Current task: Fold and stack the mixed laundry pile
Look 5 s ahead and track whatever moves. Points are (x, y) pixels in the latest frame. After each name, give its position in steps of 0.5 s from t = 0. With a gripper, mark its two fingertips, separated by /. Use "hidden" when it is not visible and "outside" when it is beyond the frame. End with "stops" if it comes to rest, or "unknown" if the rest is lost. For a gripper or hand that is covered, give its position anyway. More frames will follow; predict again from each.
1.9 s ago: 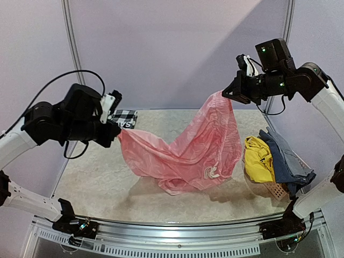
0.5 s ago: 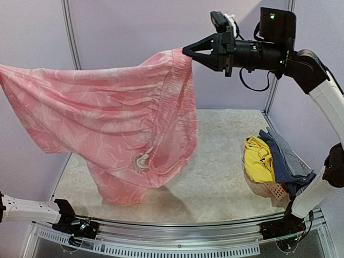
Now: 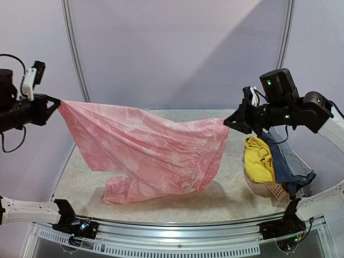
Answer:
pink patterned shorts: (147, 150) (164, 166) (171, 172) (168, 175) (168, 175) (168, 175) (168, 175) (168, 175) (167, 173) (161, 153) (153, 134)
robot's left gripper: (61, 102)/(61, 102) (91, 129)/(91, 129) (105, 145)/(105, 145) (109, 149)/(109, 149) (110, 149)/(110, 149) (110, 150)/(110, 150) (110, 150)/(110, 150) (110, 150)/(110, 150) (108, 149)/(108, 149) (90, 121)/(90, 121) (66, 98)/(66, 98)
robot's right gripper: (224, 123)/(224, 123) (228, 135)/(228, 135) (217, 135)/(219, 136) (207, 137)/(215, 141) (213, 151)/(220, 155) (211, 152)/(218, 155) (211, 156)/(216, 159) (210, 159)/(214, 161) (212, 156)/(212, 156) (216, 117)/(216, 117) (227, 92)/(227, 92)

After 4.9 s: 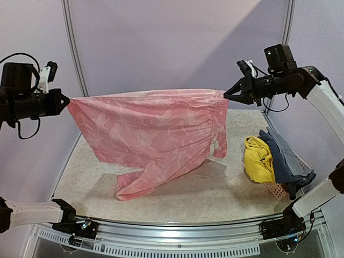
pink patterned shorts: (152, 134) (161, 131) (138, 127) (121, 128) (160, 168) (166, 170) (169, 170) stops
robot's left gripper: (68, 101)/(68, 101) (57, 93)/(57, 93) (24, 76)/(24, 76) outside (92, 112)/(92, 112) (116, 124)/(116, 124) (121, 124)/(122, 124) (113, 116)/(128, 114) (105, 128)/(121, 129) (119, 183)/(131, 190) (131, 199)/(143, 210)
robot's right gripper: (225, 96)/(225, 96) (242, 79)/(242, 79) (227, 78)/(227, 78) (209, 57)/(209, 57) (230, 125)/(230, 125) (219, 134)/(219, 134) (215, 127)/(216, 128) (211, 116)/(218, 124) (217, 107)/(230, 116) (231, 167)/(245, 170) (232, 175)/(244, 177)

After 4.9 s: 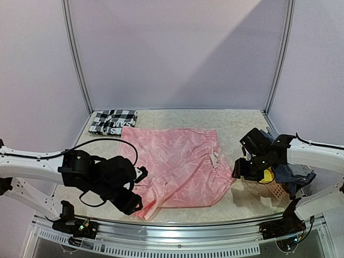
robot's left gripper: (129, 198)/(142, 208) (136, 204)/(148, 215) (144, 208)/(144, 208) (131, 182)/(131, 182) (107, 177)/(116, 179) (114, 189)/(123, 197) (131, 207)/(138, 215) (138, 208)/(141, 211) (131, 208)/(131, 208) (118, 212)/(118, 212) (124, 214)/(124, 214)
robot's right gripper: (233, 175)/(245, 177) (226, 177)/(237, 178) (227, 178)/(232, 178) (229, 176)/(230, 176) (230, 176)/(230, 176) (226, 173)/(227, 173) (226, 174)/(227, 174) (227, 175)/(228, 175) (233, 171)/(233, 171) (237, 172)/(238, 172) (239, 179)/(239, 179)

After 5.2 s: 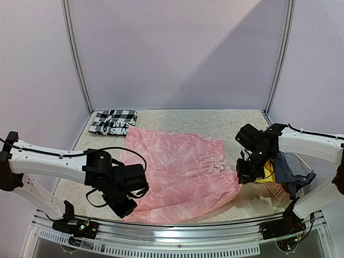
pink patterned shorts: (172, 176) (171, 179) (171, 179) (171, 179) (172, 179) (170, 174) (166, 167) (167, 164) (167, 162) (168, 160) (170, 153)
robot's left gripper: (127, 213)/(128, 214) (125, 213)/(134, 226) (129, 231)/(134, 241) (131, 232)/(134, 238) (130, 229)/(130, 229) (119, 196)/(119, 196) (114, 161)/(114, 161) (117, 137)/(117, 137) (125, 127)/(125, 127) (127, 126)/(127, 126) (133, 117)/(133, 117)
robot's right gripper: (240, 182)/(241, 182) (240, 185)/(241, 185) (240, 185)/(240, 185) (240, 185)/(240, 186) (242, 186)/(242, 186) (240, 176)/(240, 176) (234, 158)/(234, 158) (231, 149)/(231, 149) (229, 148)/(229, 148) (227, 152)/(228, 152) (229, 147)/(229, 147)

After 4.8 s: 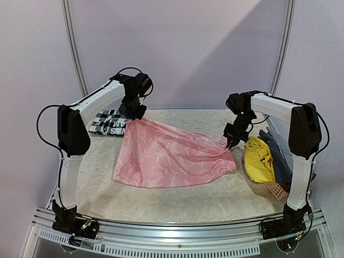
pink patterned shorts: (169, 155) (171, 149) (174, 145) (176, 146) (177, 145) (177, 145) (177, 145) (175, 151) (171, 166) (171, 180) (170, 189)
robot's left gripper: (132, 119)/(132, 119) (139, 111)/(139, 111) (146, 110)/(147, 110) (148, 123)/(151, 123) (137, 117)/(148, 117) (142, 140)/(151, 141) (144, 149)/(152, 150) (139, 157)/(147, 158) (128, 189)/(137, 191) (105, 177)/(121, 180) (104, 167)/(121, 168)
robot's right gripper: (229, 148)/(229, 148) (227, 143)/(228, 143) (229, 141)/(230, 142) (226, 142)/(226, 142) (224, 122)/(229, 128) (215, 121)/(221, 126) (210, 145)/(216, 147) (210, 151)/(216, 153) (209, 174)/(215, 175) (205, 167)/(215, 170) (220, 158)/(236, 162)

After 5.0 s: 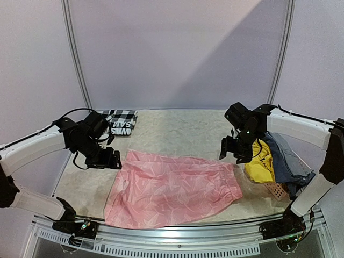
robot's left gripper: (105, 167)/(121, 167) (112, 168)/(125, 169) (116, 170)/(126, 170) (119, 172)/(126, 172) (122, 171)/(126, 171) (125, 169)/(125, 169) (123, 171)/(129, 170) (128, 172)/(128, 172) (121, 162)/(121, 162) (117, 141)/(117, 141) (118, 151)/(118, 151)
robot's right gripper: (221, 158)/(237, 162) (221, 162)/(233, 165) (225, 165)/(231, 166) (226, 165)/(229, 166) (227, 166)/(229, 167) (227, 168)/(227, 168) (227, 167)/(227, 167) (226, 167)/(226, 167) (227, 165)/(227, 165) (230, 159)/(231, 159) (222, 163)/(231, 167)

